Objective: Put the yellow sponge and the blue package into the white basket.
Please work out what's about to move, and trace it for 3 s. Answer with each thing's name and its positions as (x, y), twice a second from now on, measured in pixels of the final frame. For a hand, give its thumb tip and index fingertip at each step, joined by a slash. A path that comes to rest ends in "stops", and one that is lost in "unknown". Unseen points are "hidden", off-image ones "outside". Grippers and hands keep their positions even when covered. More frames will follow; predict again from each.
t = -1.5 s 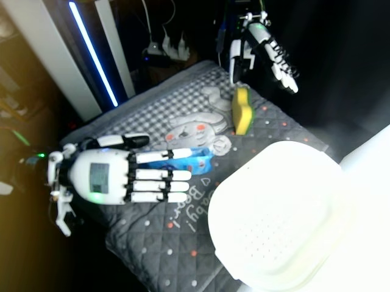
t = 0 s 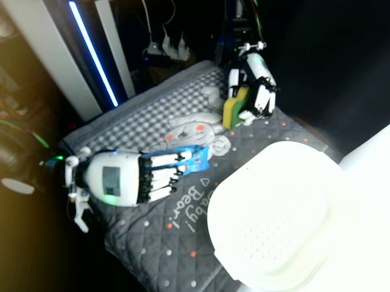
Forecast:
yellow and green sponge: (237, 108) (276, 113) (316, 119) (318, 161) (308, 160) (293, 154) (301, 153)
blue wipes package: (171, 161) (218, 172) (264, 182) (272, 205) (284, 204) (278, 200) (278, 200)
left robot hand: (160, 156)/(191, 155) (211, 164)/(247, 163) (263, 172)/(303, 170) (272, 187)/(320, 205) (240, 155)/(302, 172) (173, 114)/(234, 118) (126, 105)/(165, 106)
right robot hand: (231, 102)/(241, 116) (264, 108)/(285, 126) (298, 114)/(328, 136) (298, 163)/(335, 185) (272, 146)/(337, 174) (228, 94)/(305, 113) (211, 57)/(286, 70)

